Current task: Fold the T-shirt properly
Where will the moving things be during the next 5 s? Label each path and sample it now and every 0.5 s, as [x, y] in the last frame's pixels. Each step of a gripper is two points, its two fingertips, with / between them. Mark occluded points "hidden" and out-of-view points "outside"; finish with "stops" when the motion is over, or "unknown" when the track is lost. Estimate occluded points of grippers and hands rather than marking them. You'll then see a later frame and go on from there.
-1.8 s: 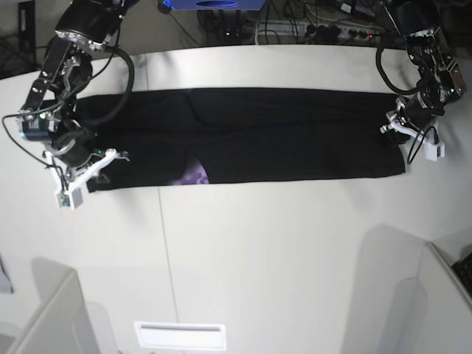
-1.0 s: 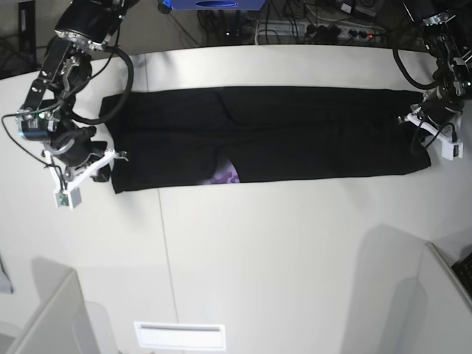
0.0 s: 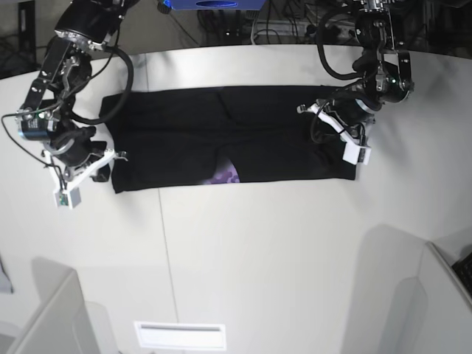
black T-shirt with print: [232, 136] [229, 137] [227, 137] [225, 136] stops
robot's left gripper: [306, 142]/[303, 142] [291, 149]/[289, 149] [280, 150]/[277, 150] [269, 147]/[266, 146] [255, 149]/[252, 149] [255, 143]/[253, 143] [255, 150]/[253, 150] [252, 155]/[250, 154] [260, 157]/[238, 154] [257, 177]/[249, 174] [357, 122]/[357, 122]
robot's right gripper: [105, 185]/[105, 185] [105, 185]/[105, 185] [106, 182]/[106, 182] [106, 183]/[106, 183] [106, 182]/[106, 182] [106, 181]/[106, 181] [106, 181]/[106, 181] [106, 181]/[106, 181] [106, 181]/[106, 181] [106, 180]/[106, 180] [117, 173]/[98, 161]

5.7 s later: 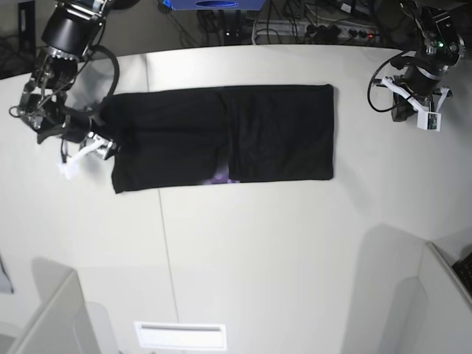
black T-shirt with print: [221, 136] [221, 138] [221, 139] [230, 140] [253, 140] [271, 137] [277, 135] [285, 137] stops
robot's left gripper: [393, 121]/[393, 121] [393, 124]/[393, 124] [351, 133]/[351, 133] [337, 135]/[337, 135] [362, 124]/[362, 124] [346, 123]/[346, 123] [345, 117]/[345, 117] [345, 113]/[345, 113] [346, 111]/[346, 111] [418, 105]/[418, 105] [460, 92]/[460, 92]
robot's right gripper: [130, 157]/[113, 146] [149, 155]/[133, 146] [140, 156]/[138, 155] [163, 177]/[161, 176] [208, 174]/[206, 174] [253, 162]/[250, 163] [279, 148]/[276, 149] [299, 153]/[297, 153] [299, 152]/[297, 153] [311, 153]/[288, 160] [339, 144]/[316, 155]

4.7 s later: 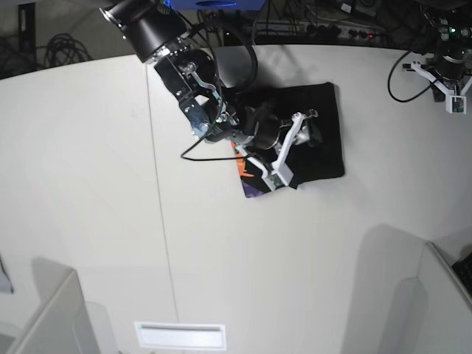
black T-shirt with print: [286, 137] [287, 135] [288, 134] [288, 134] [288, 134] [285, 135] [281, 135] [263, 133] [241, 130] [231, 126] [232, 126]
robot's left gripper: [438, 101]/[438, 101] [462, 91]/[462, 91] [445, 94]/[445, 94] [413, 116]/[376, 114] [355, 125]/[318, 121] [338, 135]/[308, 133] [315, 134]/[310, 134] [295, 146]/[290, 143] [260, 158]/[257, 153] [244, 155]/[243, 150] [240, 165]/[241, 160]
robot's right gripper: [319, 146]/[295, 155] [354, 126]/[332, 140] [317, 160]/[305, 167] [218, 168]/[218, 168] [212, 157]/[212, 157] [208, 155]/[208, 155] [194, 151]/[194, 151] [119, 140]/[119, 140] [100, 114]/[100, 114] [87, 94]/[87, 94] [94, 92]/[94, 92]

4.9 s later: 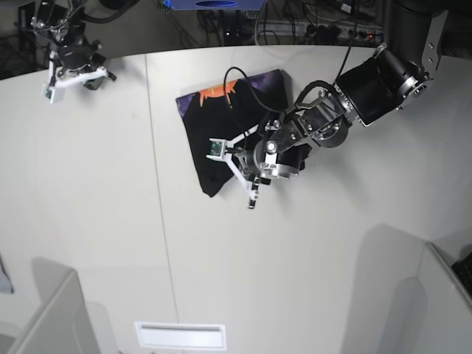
black T-shirt with print: [235, 127] [224, 122] [224, 127] [226, 129] stops
robot's left gripper: [244, 164]/[245, 158] [215, 159]/[216, 153] [220, 161]/[221, 155] [221, 162]/[223, 156] [219, 188]/[226, 154] [214, 234]/[209, 202] [262, 146]/[261, 145] [290, 21]/[290, 21] outside outside outside
robot's right gripper: [93, 92]/[93, 92] [93, 97]/[93, 97] [93, 98]/[93, 98] [94, 97]/[94, 97] [94, 97]/[94, 97] [84, 96]/[84, 96] [90, 39]/[90, 39] outside outside outside outside

